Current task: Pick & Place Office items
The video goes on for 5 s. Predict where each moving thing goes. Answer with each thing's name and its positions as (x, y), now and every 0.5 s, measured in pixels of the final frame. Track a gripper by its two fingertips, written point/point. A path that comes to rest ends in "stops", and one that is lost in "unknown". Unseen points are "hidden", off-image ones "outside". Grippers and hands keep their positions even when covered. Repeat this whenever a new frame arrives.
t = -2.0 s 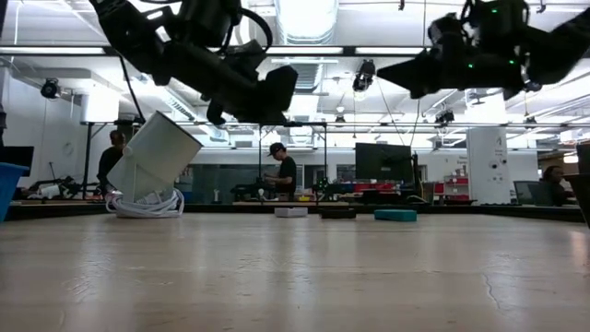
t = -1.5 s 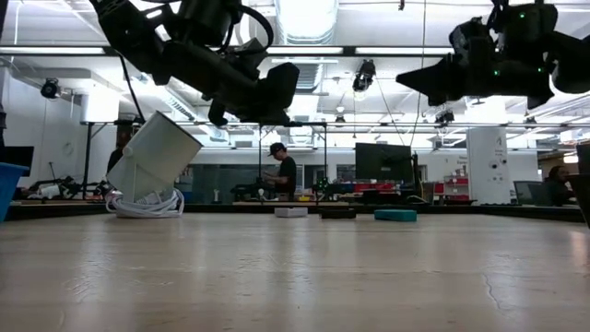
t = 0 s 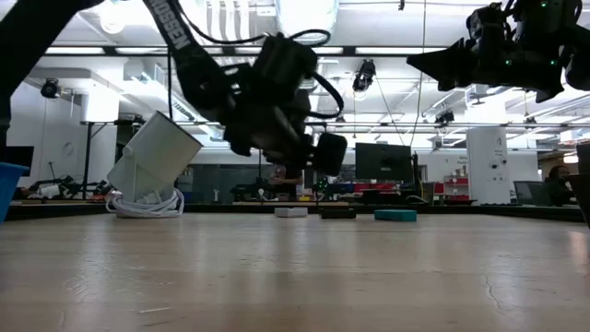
robot's left gripper: (302, 159)/(302, 159) (315, 155)/(315, 155) (311, 150)/(311, 150) (290, 179)/(290, 179) (277, 184)/(288, 187) (281, 187)/(303, 194) (281, 195)/(301, 201) (277, 199)/(297, 204) (276, 205)/(295, 210) (276, 211)/(294, 215) (280, 211)/(290, 213)

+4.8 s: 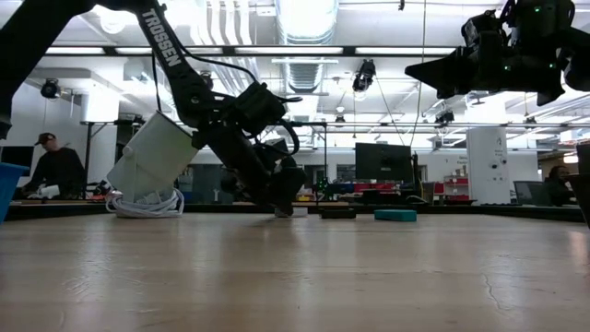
white rectangular box: (290, 212) (291, 212) (292, 212) (288, 213) (259, 215) (215, 219) (198, 221) stops
robot's left gripper: (278, 211)/(292, 214) (280, 211)/(291, 214) (280, 212)/(291, 214) (276, 215)/(287, 218) (238, 217)/(248, 221) (181, 222)/(186, 224) (175, 219)/(180, 220) (175, 221)/(182, 223) (172, 221)/(179, 223) (190, 207)/(197, 207) (198, 213)/(205, 212)

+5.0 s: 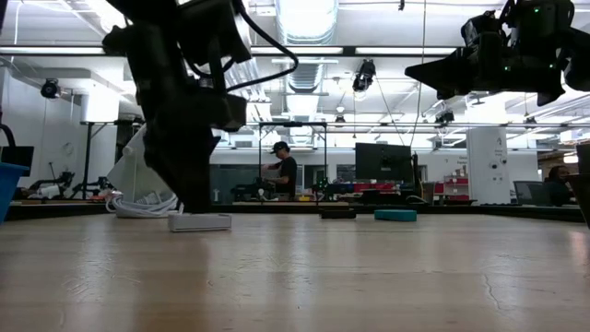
white rectangular box: (199, 222) (199, 222) (199, 222) (201, 220) (196, 199) (149, 142) (49, 86) (1, 86) hidden hidden hidden
robot's left gripper: (198, 213)/(205, 212) (197, 228)/(204, 229) (197, 230)/(203, 231) (197, 230)/(203, 231) (196, 210)/(202, 209) (163, 149)/(167, 143) (45, 93)/(42, 81) outside outside outside outside

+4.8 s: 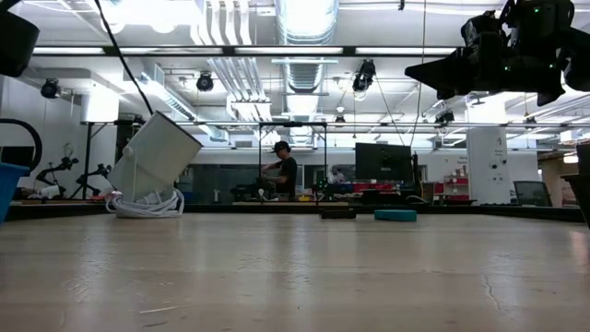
robot's left gripper: outside outside outside outside (166, 38)/(185, 18) (250, 94)/(270, 100) (252, 89)/(272, 93) (240, 44)/(239, 37) (234, 48)/(235, 47) stops
robot's right gripper: (404, 71)/(404, 71) (404, 71)/(404, 71) (404, 71)/(404, 71) (404, 71)/(404, 71) (404, 71)/(404, 71) (404, 71)/(404, 71) (403, 73)/(403, 73) (403, 75)/(403, 75) (403, 74)/(403, 74) (403, 74)/(403, 74) (404, 94)/(404, 94)

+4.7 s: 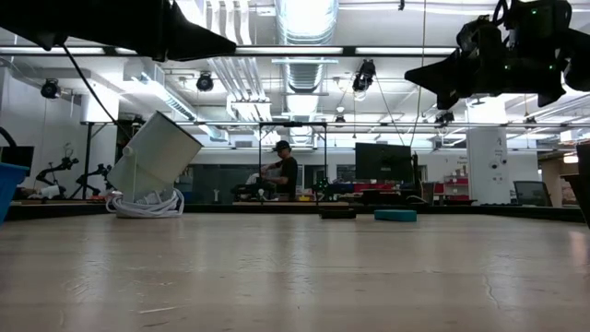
black rectangular box: (337, 213) (337, 213) (337, 213) (337, 213) (339, 213) (339, 214) (333, 216) (322, 219) stops
robot's right gripper: (403, 75)/(403, 75) (400, 108)/(400, 108) (354, 162)/(354, 162) (335, 196)/(335, 196) (336, 208)/(336, 208) (343, 214)/(343, 214) (335, 214)/(335, 214) (303, 195)/(303, 195) (296, 174)/(296, 174) (313, 86)/(313, 86) (387, 62)/(387, 62)

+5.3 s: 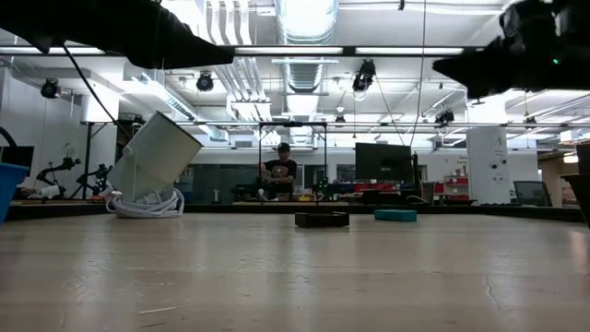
robot's left gripper: (232, 58)/(233, 59) (232, 58)/(233, 59) (232, 58)/(233, 59) (232, 58)/(233, 59) (233, 51)/(237, 44) (267, 90)/(285, 82) (299, 139)/(322, 138) (318, 189)/(341, 189) (317, 219)/(341, 221) (316, 222)/(338, 224) (317, 225)/(328, 225)
robot's right gripper: (428, 63)/(428, 63) (438, 72)/(438, 72) stops

